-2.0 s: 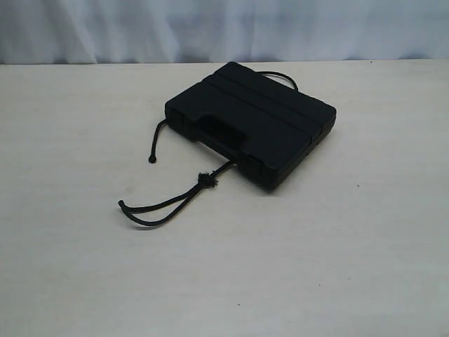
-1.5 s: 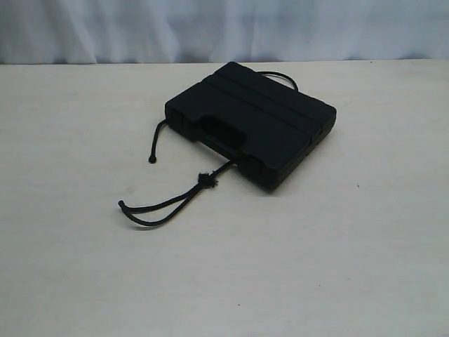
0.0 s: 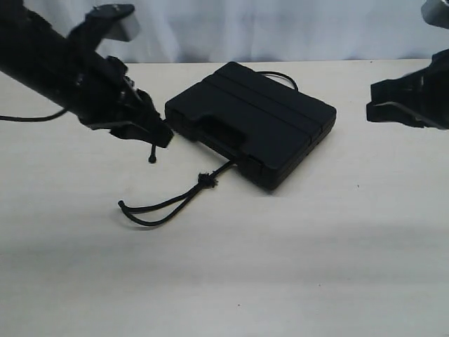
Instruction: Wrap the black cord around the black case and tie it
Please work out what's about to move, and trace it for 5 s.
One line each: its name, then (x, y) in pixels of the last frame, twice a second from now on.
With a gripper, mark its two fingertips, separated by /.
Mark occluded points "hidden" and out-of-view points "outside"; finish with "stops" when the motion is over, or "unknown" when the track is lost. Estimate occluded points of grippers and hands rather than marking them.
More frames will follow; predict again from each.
black plastic case: (250, 124) (250, 124) (250, 124) (252, 123) (257, 119) (263, 115) (266, 111) (266, 108) (266, 106) (265, 104) (265, 102)
black cord: (202, 166) (202, 166) (202, 166) (201, 166) (197, 170) (193, 174) (188, 176) (186, 177) (183, 178) (179, 180) (179, 180)
robot's left gripper: (154, 134)/(169, 141) (199, 143)/(222, 138) (205, 141)/(226, 127) (216, 156)/(229, 145) (215, 112)/(227, 102) (232, 116)/(242, 104) (238, 89)/(249, 76) (238, 89)/(249, 76) (240, 80)/(252, 68) (217, 51)/(237, 33) (153, 134)/(167, 148)
robot's right gripper: (369, 112)/(372, 113) (349, 112)/(351, 113) (348, 112)/(351, 112) (346, 110)/(349, 110) (299, 159)/(324, 120) (277, 185)/(308, 132) (285, 166)/(324, 117) (266, 160)/(306, 111) (262, 139)/(294, 110) (265, 129)/(299, 105) (266, 124)/(301, 101)

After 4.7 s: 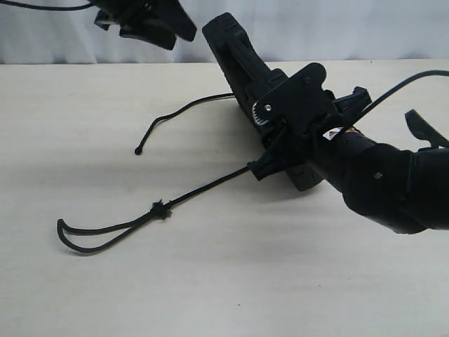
black cord: (179, 180) (179, 180) (179, 180) (176, 179) (168, 172) (159, 159) (159, 159) (159, 159) (159, 159) (166, 149) (185, 125)
robot's left gripper: (178, 46)/(197, 38) (129, 182)/(137, 201) (159, 193)/(172, 210) (162, 205)/(168, 222) (115, 185)/(113, 189) (116, 171)/(118, 189) (78, 157)/(126, 165) (116, 183)/(139, 149) (117, 191)/(123, 172) (118, 182)/(123, 171) (133, 132)/(138, 132)

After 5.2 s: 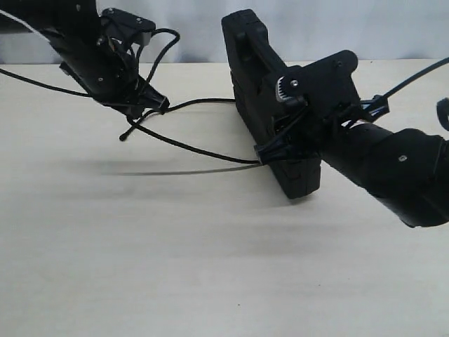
black plastic case: (273, 104) (281, 100) (274, 101) (269, 102) (259, 106) (254, 108) (253, 108) (251, 109) (249, 112) stops
black cord: (193, 116) (219, 121) (217, 124) (218, 127) (223, 128) (219, 127) (226, 125) (228, 121) stops
robot's left gripper: (134, 113)/(139, 115) (173, 128)/(175, 132) (172, 133)/(174, 137) (172, 142)/(174, 145) (196, 126)/(199, 129) (211, 119)/(214, 122) (219, 128)/(221, 131) (219, 102)/(221, 105) (218, 101)/(220, 104) stops
robot's right gripper: (277, 122)/(315, 107) (288, 119)/(325, 102) (282, 121)/(317, 100) (279, 122)/(313, 100) (271, 128)/(302, 102) (268, 137)/(297, 109) (268, 135)/(298, 108) (268, 134)/(298, 108) (258, 136)/(304, 101) (273, 43)/(318, 37) (259, 42)/(290, 39)

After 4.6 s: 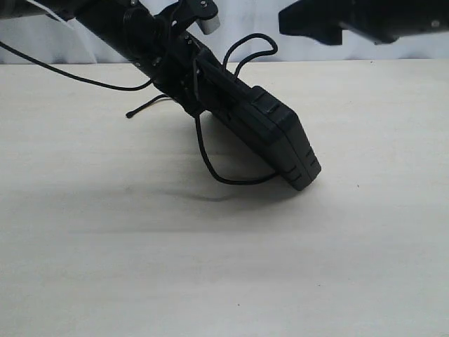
black plastic case: (249, 114) (248, 115) (247, 116) (218, 154) (217, 162) (216, 166) stops
black cord: (227, 118) (226, 118) (225, 118) (229, 110) (231, 114) (232, 116) (230, 117) (231, 115) (232, 114) (237, 116) (258, 118)
robot's left gripper: (215, 102)/(217, 105) (215, 103)/(217, 106) (215, 103)/(217, 106) (172, 70)/(185, 101) (188, 101)/(205, 126) (202, 118)/(217, 141) (208, 135)/(211, 140) (210, 127)/(213, 130) (212, 129)/(215, 132) (212, 131)/(215, 134) (213, 134)/(216, 137)
robot's right gripper: (282, 21)/(324, 20) (258, 41)/(288, 38) (240, 51)/(248, 48) (253, 33)/(255, 33) (247, 48)/(250, 47) (247, 48)/(249, 47) (247, 38)/(282, 35) (285, 86)/(306, 75) (238, 98)/(251, 84) (256, 106)/(257, 104) (316, 95)/(317, 94)

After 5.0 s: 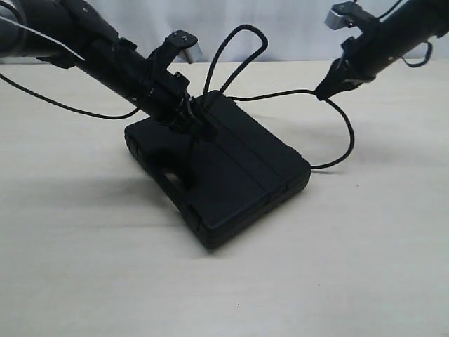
black cord: (258, 118) (269, 125) (275, 129) (275, 129) (279, 128) (280, 128) (272, 127) (261, 124) (256, 121) (250, 120) (248, 119)
robot's left gripper: (213, 134)/(216, 137) (214, 140)/(217, 143) (214, 141)/(217, 144) (214, 142)/(217, 145) (214, 142)/(217, 145) (215, 156)/(217, 160) (215, 160)/(215, 164) (211, 164)/(212, 167) (210, 137)/(217, 151) (177, 76)/(188, 86) (180, 49)/(192, 57)
robot's right gripper: (316, 95)/(317, 94) (373, 174)/(380, 172) (338, 104)/(355, 96) (280, 126)/(291, 118) (298, 113)/(300, 112) (313, 105)/(315, 103) (291, 103)/(291, 101) (263, 95)/(263, 92) (254, 76)/(255, 73) stops

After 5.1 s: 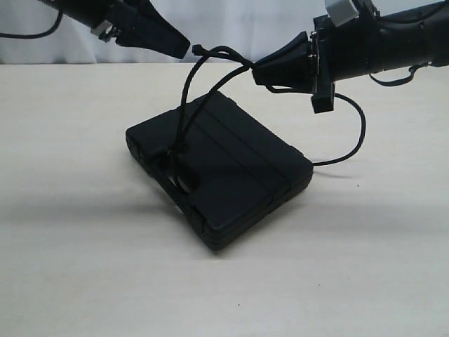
black plastic case: (220, 166) (220, 166) (220, 166) (220, 166) (220, 166) (220, 166) (220, 166) (220, 166) (220, 166) (211, 169) (177, 181)
black cord: (248, 119) (248, 119) (248, 119) (246, 108) (249, 103) (258, 107) (265, 110) (276, 116) (280, 119) (277, 127) (250, 149)
robot's left gripper: (174, 41)/(187, 49) (197, 46)/(212, 54) (203, 49)/(208, 51) (212, 25)/(213, 25) outside outside (147, 48)/(169, 61) (106, 154)/(133, 163) (143, 179)/(170, 171) (149, 191)/(172, 177) (105, 182)/(115, 177)
robot's right gripper: (254, 75)/(255, 73) (254, 75)/(255, 73) (254, 75)/(255, 73) (262, 65)/(278, 49) (257, 17)/outside (257, 19)/(260, 15) (311, 18)/(313, 17) (359, 13)/(362, 12) (369, 61)/(371, 61) (363, 72)/(366, 71) (406, 112)/(409, 112)

